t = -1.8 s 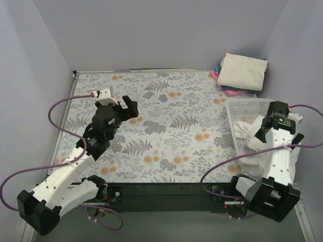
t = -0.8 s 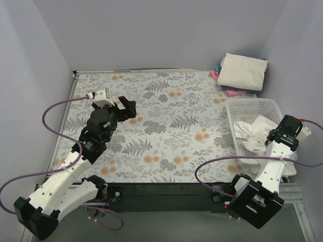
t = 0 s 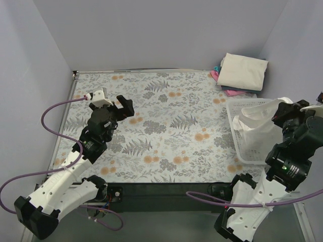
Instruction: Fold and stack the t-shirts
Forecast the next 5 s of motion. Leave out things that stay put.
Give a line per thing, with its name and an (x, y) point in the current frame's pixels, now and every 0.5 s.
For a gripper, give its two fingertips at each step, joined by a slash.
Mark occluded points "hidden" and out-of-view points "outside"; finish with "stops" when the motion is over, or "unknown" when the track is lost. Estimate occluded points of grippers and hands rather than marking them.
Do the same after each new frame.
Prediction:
white t-shirt: (263, 126) (259, 110) (230, 96) (166, 88) (160, 83) (155, 78) (149, 73) (140, 103) (136, 123) (142, 121) (142, 121)
white plastic laundry basket: (258, 131) (258, 131) (258, 131) (253, 128) (249, 127) (245, 126) (241, 126) (242, 126) (243, 126) (244, 126) (250, 129)
robot's left gripper: (113, 104)/(131, 100) (110, 104)/(128, 99) (108, 104)/(127, 98) (103, 104)/(122, 97) (101, 105)/(120, 98) (102, 105)/(120, 98) (101, 105)/(119, 98) (100, 106)/(119, 99) (104, 106)/(122, 99) (108, 108)/(126, 102) (127, 114)/(143, 111)
robot's right gripper: (282, 101)/(284, 102) (280, 73)/(282, 74) (214, 50)/(216, 50) (142, 57)/(143, 56) (149, 57)/(151, 56) (189, 23)/(192, 22) (141, 14)/(143, 12) (126, 47)/(136, 36) (171, 95)/(188, 88) (170, 105)/(185, 99) (179, 112)/(194, 109)

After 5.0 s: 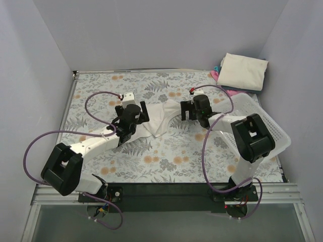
white plastic laundry basket: (251, 129) (258, 138) (258, 140) stops
robot's left gripper: (129, 114)/(145, 111) (143, 117)/(159, 117) (148, 120)/(163, 119) (120, 111)/(134, 104) (114, 114)/(129, 107) (114, 114)/(128, 107) (108, 112)/(122, 104) (109, 113)/(124, 106) stops
robot's right gripper: (182, 114)/(197, 111) (195, 109)/(212, 109) (193, 101)/(209, 101) (166, 99)/(178, 96) (157, 103)/(165, 101) (160, 103)/(161, 103) (160, 90)/(161, 90) (160, 108)/(169, 106) (159, 103)/(165, 100) (165, 107)/(167, 106) (166, 97)/(167, 97)

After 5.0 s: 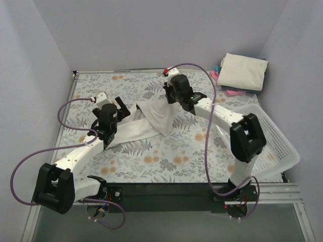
white t-shirt: (143, 121) (157, 129) (157, 131) (157, 131) (157, 131) (158, 127) (159, 109) (158, 98) (157, 126) stops
robot's left gripper: (110, 113)/(125, 106) (113, 111)/(128, 104) (117, 117)/(131, 111) (125, 117)/(139, 113) (129, 117)/(139, 115) (134, 118)/(135, 117) (130, 97)/(131, 97) (115, 75)/(116, 74) (107, 107)/(112, 104) (116, 97)/(121, 95) (123, 94)/(128, 93)
robot's right gripper: (166, 95)/(167, 95) (182, 115)/(183, 114) (186, 135)/(187, 134) (186, 136)/(188, 135) (186, 136)/(188, 135) (187, 135)/(188, 135) (188, 116)/(189, 116) (195, 95)/(196, 94) (188, 134)/(189, 133) (190, 136)/(191, 136) (190, 136)/(191, 135)

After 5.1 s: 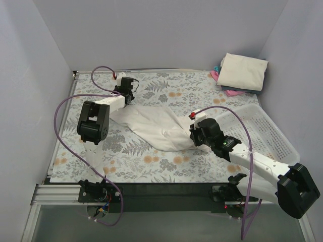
white t-shirt: (158, 127) (158, 127) (158, 127) (158, 127) (154, 127) (149, 127) (144, 126) (139, 126) (134, 125) (128, 125) (123, 124)
robot's left gripper: (123, 98)/(128, 96) (121, 101)/(126, 99) (122, 100)/(123, 100) (115, 94)/(117, 94) (94, 102)/(95, 101) (73, 104)/(74, 102) (76, 104)/(77, 103) (78, 104)/(80, 103) stops
robot's right gripper: (190, 136)/(191, 135) (190, 137)/(191, 136) (190, 137)/(191, 137) (191, 138)/(192, 137) (192, 134)/(193, 134) (179, 156)/(182, 152) (176, 150)/(185, 145) (180, 149)/(189, 146) (185, 149)/(195, 147) (182, 151)/(192, 150) (182, 150)/(191, 149)

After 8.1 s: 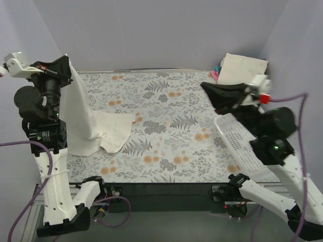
white t-shirt: (91, 121) (100, 123) (125, 119) (140, 123) stops
robot's left gripper: (65, 56)/(67, 55) (94, 66)/(96, 65) (158, 50)/(160, 50) (173, 85)/(185, 87) (96, 113)/(108, 103) (91, 124)/(100, 113) (96, 125)/(101, 118) (98, 125)/(102, 121) (99, 125)/(101, 124) (97, 119)/(98, 118) (97, 117)/(99, 116)
robot's right gripper: (199, 83)/(200, 81) (168, 110)/(169, 109) (172, 114)/(173, 113) (189, 115)/(192, 113) (184, 114)/(190, 111) (184, 111)/(190, 108) (182, 113)/(188, 110) (182, 113)/(188, 110) (182, 113)/(188, 111) (190, 109)/(196, 108) (192, 104)/(199, 103)

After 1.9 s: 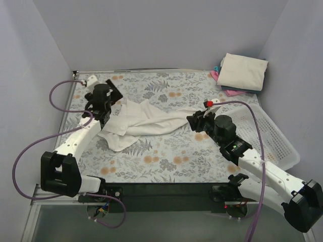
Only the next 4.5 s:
robot's left gripper: (106, 100)/(119, 91) (93, 125)/(104, 114) (94, 125)/(101, 117) (98, 124)/(102, 120) (100, 126)/(101, 124) (97, 120)/(98, 118) (97, 118)/(99, 116) (98, 117)/(100, 116) (99, 117)/(100, 116) (98, 114)/(100, 113)
robot's right gripper: (187, 116)/(192, 114) (183, 111)/(190, 109) (182, 112)/(189, 109) (182, 113)/(188, 110) (182, 113)/(188, 111) (188, 112)/(194, 110) (192, 104)/(198, 103) (195, 109)/(204, 108) (196, 112)/(201, 112) (201, 108)/(202, 108)

